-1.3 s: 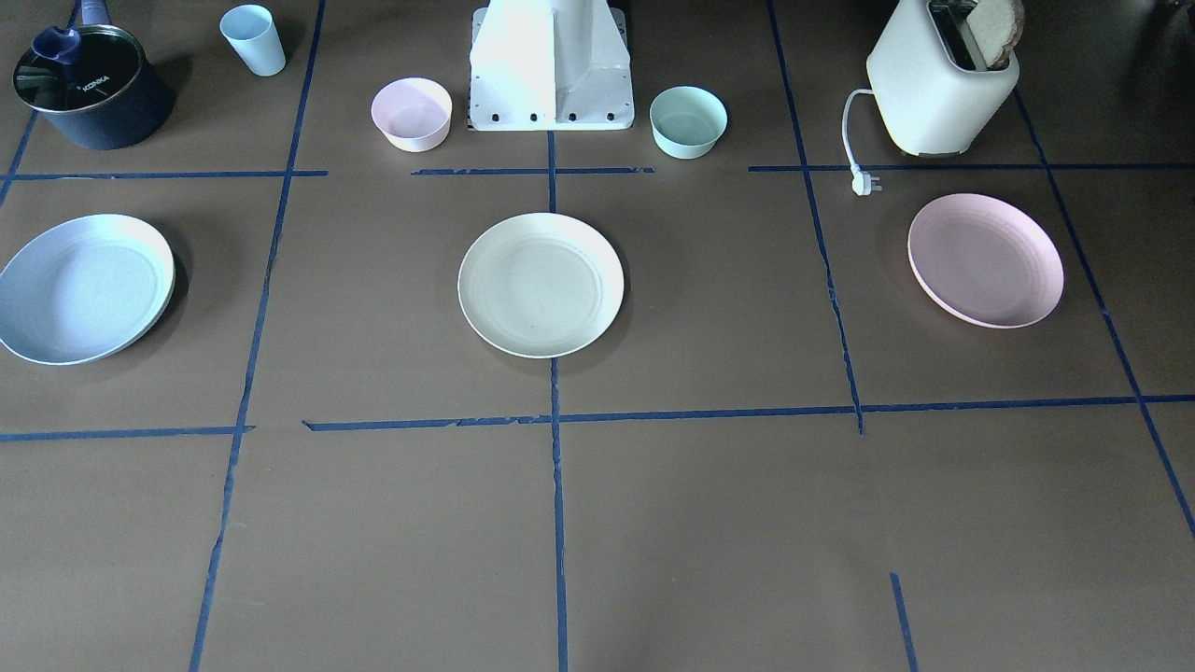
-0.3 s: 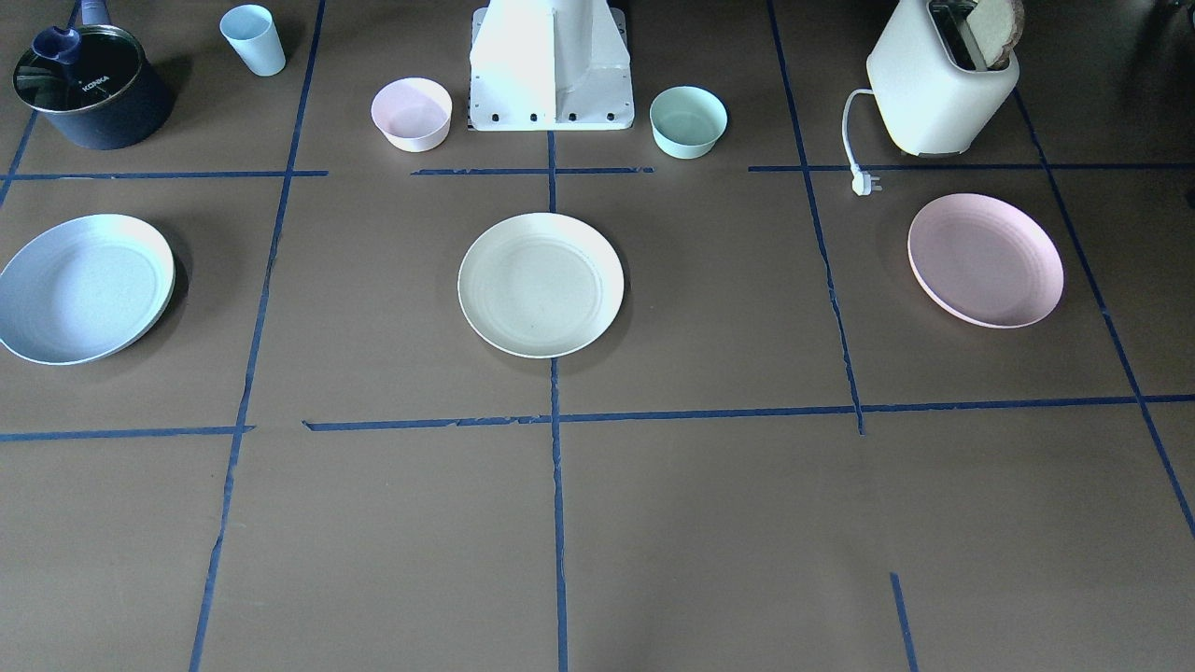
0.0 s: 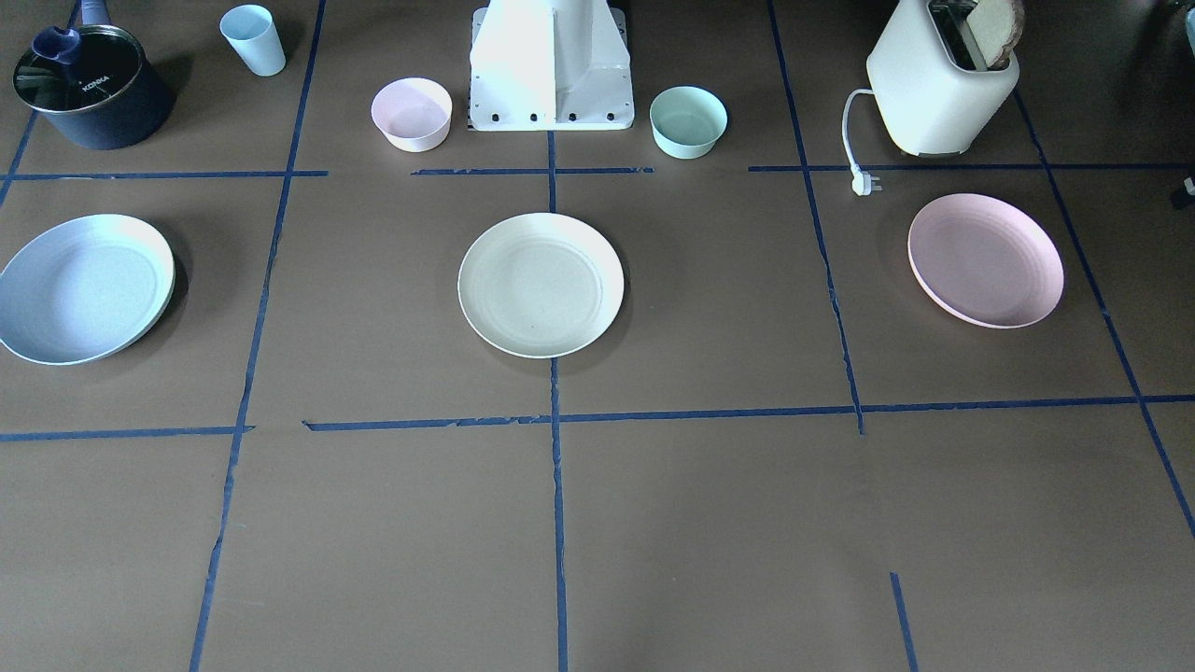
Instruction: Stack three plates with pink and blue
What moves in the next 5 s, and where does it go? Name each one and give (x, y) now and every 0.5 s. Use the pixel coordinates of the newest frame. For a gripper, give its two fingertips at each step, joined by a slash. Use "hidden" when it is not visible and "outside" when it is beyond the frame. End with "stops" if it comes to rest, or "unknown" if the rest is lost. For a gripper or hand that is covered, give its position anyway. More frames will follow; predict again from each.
pink plate: (986, 259) (986, 259) (986, 259) (986, 259) (919, 278) (845, 299) (725, 301) (578, 294) (557, 288) (544, 283) (540, 282)
robot's left gripper: outside/(1178, 204) (1171, 247)/(1114, 244) (1104, 268)/(1056, 265) (1073, 268)/(1034, 265) (1042, 275)/(1039, 274) (954, 302)/(952, 301) (795, 307)/(793, 307) (659, 295)/(657, 294) (630, 286)/(616, 283) (659, 270)/(603, 256) (705, 270)/(648, 258)

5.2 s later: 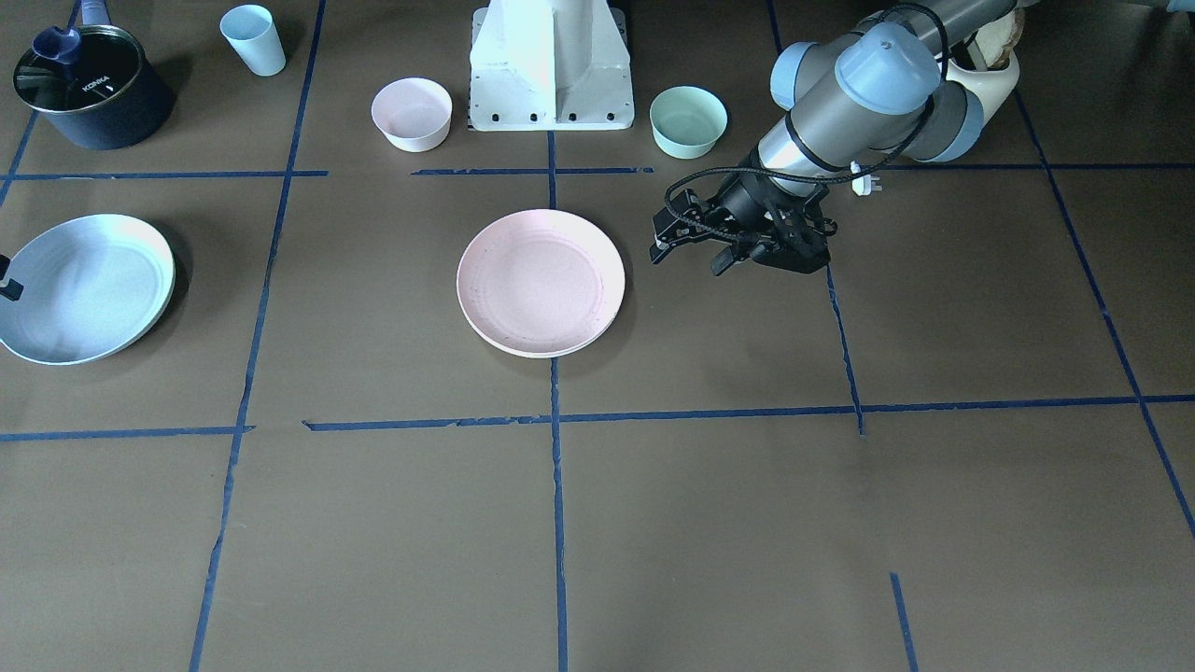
light blue plate: (84, 287) (89, 296) (94, 304) (230, 298) (412, 287) (513, 281) (528, 279) (540, 278) stops
robot's left gripper: (709, 272)/(652, 260) (710, 272)/(653, 261) (710, 272)/(653, 260) (709, 269)/(651, 255) (708, 268)/(651, 255) (708, 269)/(650, 256) (714, 272)/(656, 259) (791, 308)/(731, 299) (969, 305)/(902, 292) (1165, 276)/(1090, 257) outside
robot's right gripper: (15, 295)/outside (30, 302)/outside (15, 309)/(7, 310) (119, 308)/(116, 308) (352, 291)/(350, 292) (448, 263)/(446, 263) (463, 258)/(451, 259) (364, 300)/(311, 297) (131, 312)/(55, 320) outside outside

